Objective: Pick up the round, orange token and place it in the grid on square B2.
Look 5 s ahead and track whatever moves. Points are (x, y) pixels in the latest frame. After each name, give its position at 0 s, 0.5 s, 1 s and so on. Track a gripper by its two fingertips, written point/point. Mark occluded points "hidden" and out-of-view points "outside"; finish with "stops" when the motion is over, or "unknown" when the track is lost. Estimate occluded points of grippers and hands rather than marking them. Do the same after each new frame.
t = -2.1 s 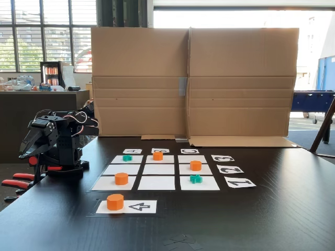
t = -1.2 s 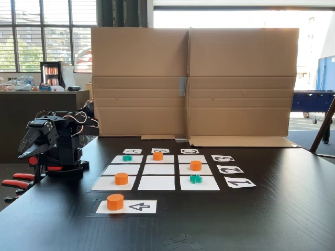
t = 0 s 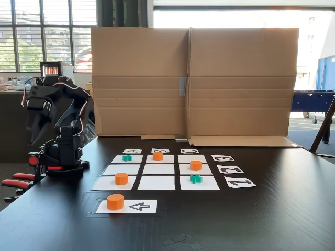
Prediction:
round orange token: (115, 202) (115, 202) (115, 202) (115, 202) (115, 202) (115, 202) (115, 202) (115, 202) (114, 202) (111, 182) (106, 152)
black robot gripper: (30, 146)/(29, 144) (37, 143)/(36, 139) (54, 155)/(58, 152) (78, 171)/(91, 168) (102, 187)/(124, 184) (108, 194)/(133, 194) (108, 200)/(131, 204) (109, 201)/(123, 211) (109, 201)/(119, 209) (106, 181)/(116, 188) (101, 153)/(110, 155)

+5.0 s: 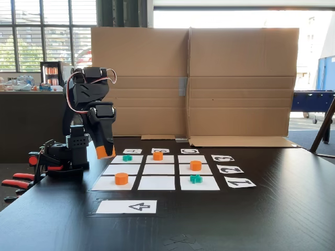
round orange token: (106, 152) (125, 125) (166, 120) (157, 148) (155, 162) (156, 167) stops
black robot gripper: (101, 153)/(110, 155) (119, 131)/(132, 125) (162, 126)/(174, 120) (151, 150)/(164, 150) (148, 165)/(161, 167) (149, 166)/(163, 164) (147, 147)/(168, 128) (128, 127)/(149, 100) (55, 118)/(53, 111) (24, 156)/(24, 152) (22, 161)/(21, 156)

